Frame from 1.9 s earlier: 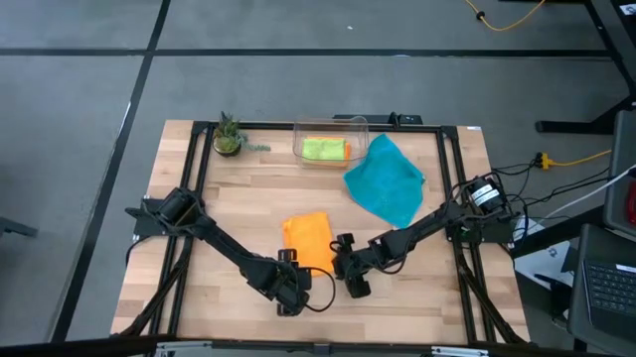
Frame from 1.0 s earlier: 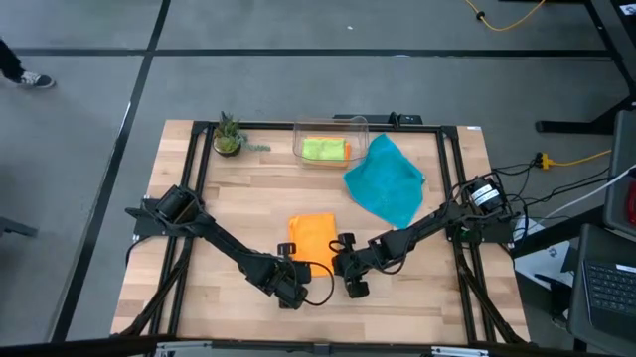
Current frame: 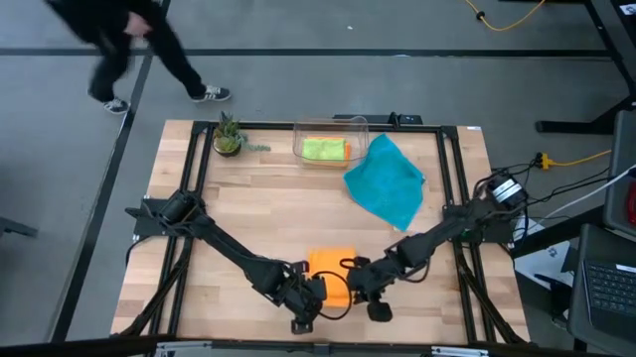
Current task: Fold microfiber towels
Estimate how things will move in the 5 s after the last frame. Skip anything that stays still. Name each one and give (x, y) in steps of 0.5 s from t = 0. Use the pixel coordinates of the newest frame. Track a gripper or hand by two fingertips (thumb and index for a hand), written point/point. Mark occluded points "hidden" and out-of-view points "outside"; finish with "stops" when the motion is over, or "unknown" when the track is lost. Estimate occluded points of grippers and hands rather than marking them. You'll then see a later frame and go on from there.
orange microfiber towel: (331, 277) (333, 282) (334, 278) (342, 293) (341, 291) (344, 299) (343, 296) (339, 289) (335, 284) (331, 280) (327, 276)
robot's left gripper: (315, 302)/(315, 302) (318, 303)/(318, 303) (321, 295)/(321, 295) (324, 316)/(324, 316) (323, 318)/(323, 318) (325, 329)/(325, 329) (320, 313)/(320, 313) (321, 305)/(321, 305) (317, 291)/(317, 291) (316, 288)/(316, 288) (311, 282)/(311, 282)
robot's right gripper: (354, 304)/(354, 303) (358, 308)/(358, 307) (357, 294)/(357, 293) (368, 316)/(367, 315) (366, 313)/(365, 313) (374, 327)/(374, 327) (365, 307)/(364, 306) (363, 304)/(363, 303) (350, 277)/(350, 276) (343, 267)/(343, 266) (340, 262)/(340, 261)

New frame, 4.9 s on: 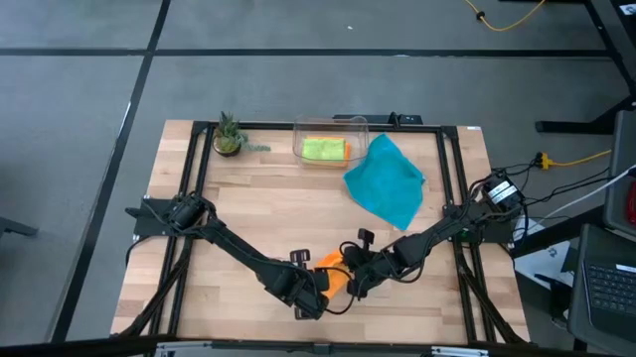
orange microfiber towel: (328, 277) (325, 275) (324, 276) (323, 277) (325, 275) (327, 274) (327, 275) (325, 277) (322, 279) (318, 282) (314, 275)
robot's left gripper: (313, 283)/(313, 283) (308, 280)/(309, 281) (303, 270)/(304, 276) (299, 273)/(301, 279) (314, 301)/(315, 307) (331, 263)/(333, 267) (333, 266)/(335, 271) (333, 264)/(336, 268) (327, 275)/(328, 279) (316, 291)/(316, 291) (322, 282)/(322, 282)
robot's right gripper: (341, 262)/(341, 261) (340, 263)/(341, 259) (338, 263)/(340, 250) (338, 261)/(339, 249) (358, 247)/(360, 235) (387, 244)/(389, 232) (390, 250)/(391, 237) (390, 250)/(391, 237) (390, 250)/(391, 237) stops

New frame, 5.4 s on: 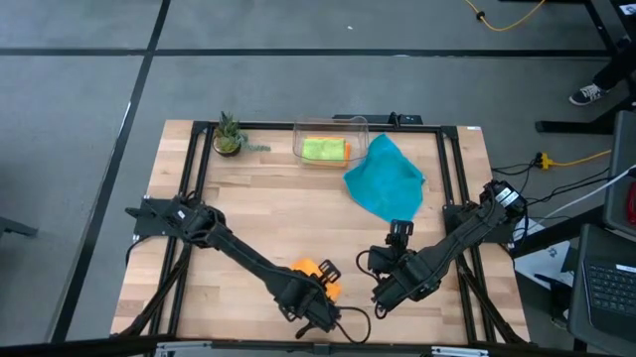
robot's left gripper: (319, 287)/(319, 287) (313, 286)/(313, 286) (317, 281)/(312, 289) (284, 277)/(282, 286) (304, 278)/(303, 287) (322, 284)/(324, 293) (324, 282)/(325, 291) (328, 285)/(328, 294) (330, 273)/(331, 282) (336, 273)/(336, 283) (306, 273)/(306, 283)
robot's right gripper: (386, 253)/(387, 241) (387, 256)/(389, 243) (387, 256)/(389, 243) (374, 247)/(376, 235) (368, 241)/(372, 229) (372, 242)/(376, 230) (371, 242)/(375, 230) (372, 242)/(376, 230) (372, 243)/(376, 231) (374, 243)/(378, 231) (357, 249)/(360, 237)

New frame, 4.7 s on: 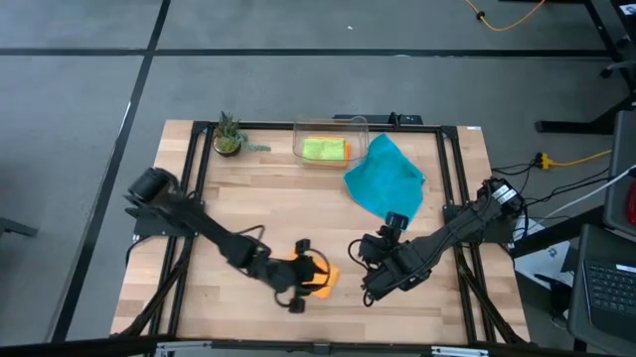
orange microfiber towel: (312, 273) (310, 273) (311, 273) (312, 273) (312, 273) (312, 273) (311, 273) (310, 275) (308, 273) (308, 244) (316, 175)
robot's left gripper: (329, 276)/(329, 286) (296, 279)/(296, 289) (302, 282)/(303, 291) stops
robot's right gripper: (375, 245)/(378, 233) (334, 258)/(335, 245) (326, 256)/(329, 240) (319, 264)/(321, 251) (320, 261)/(322, 248) (321, 269)/(323, 255) (319, 283)/(321, 268) (314, 289)/(315, 275) (314, 278)/(315, 277) (313, 250)/(313, 249) (323, 167)/(323, 166)

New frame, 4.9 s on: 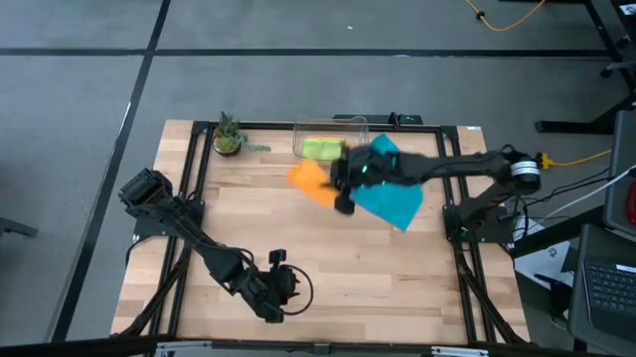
orange microfiber towel: (314, 183) (323, 140) (326, 128) (326, 139) (326, 147) stops
operator's hand: outside outside outside (386, 342)/(394, 323) (378, 343)/(386, 326) (377, 345)/(385, 330) (368, 337)/(366, 315) (374, 347)/(376, 326) outside outside outside
robot's left gripper: (300, 284)/(300, 293) (308, 268)/(308, 277) (310, 264)/(310, 273) stops
robot's right gripper: (320, 187)/(320, 186) (330, 124)/(331, 123) (330, 129)/(330, 128) (333, 138)/(333, 137) (331, 150)/(330, 150) (332, 151)/(331, 145) (334, 144)/(333, 130) (340, 138)/(343, 125) (362, 155)/(367, 142) (358, 187)/(365, 174) (373, 197)/(384, 187)

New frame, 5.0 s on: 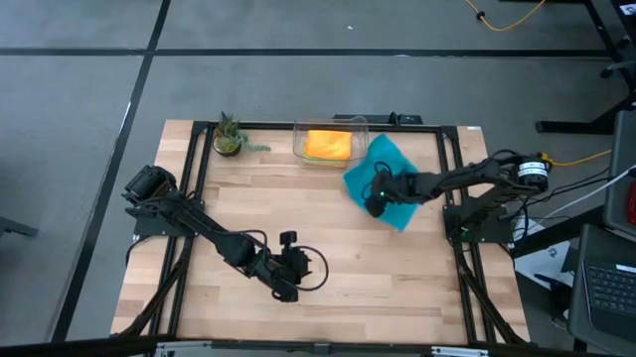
teal microfiber towel: (385, 182) (361, 230) (353, 249) (347, 259) (340, 267) stops
robot's left gripper: (312, 262)/(312, 272) (312, 262)/(313, 272) (326, 268)/(326, 277) (315, 261)/(318, 268) (312, 265)/(315, 273) (318, 227)/(321, 235) (297, 225)/(301, 232) (336, 236)/(339, 245) (350, 232)/(352, 239) (342, 226)/(345, 233) (341, 256)/(343, 264)
robot's right gripper: (373, 197)/(384, 187) (360, 250)/(362, 235) (356, 279)/(354, 262) (368, 266)/(372, 249) (377, 286)/(382, 270) (369, 282)/(373, 265) (372, 289)/(377, 273) (368, 276)/(374, 259) (369, 281)/(375, 265) (373, 289)/(378, 273) (368, 261)/(377, 245)

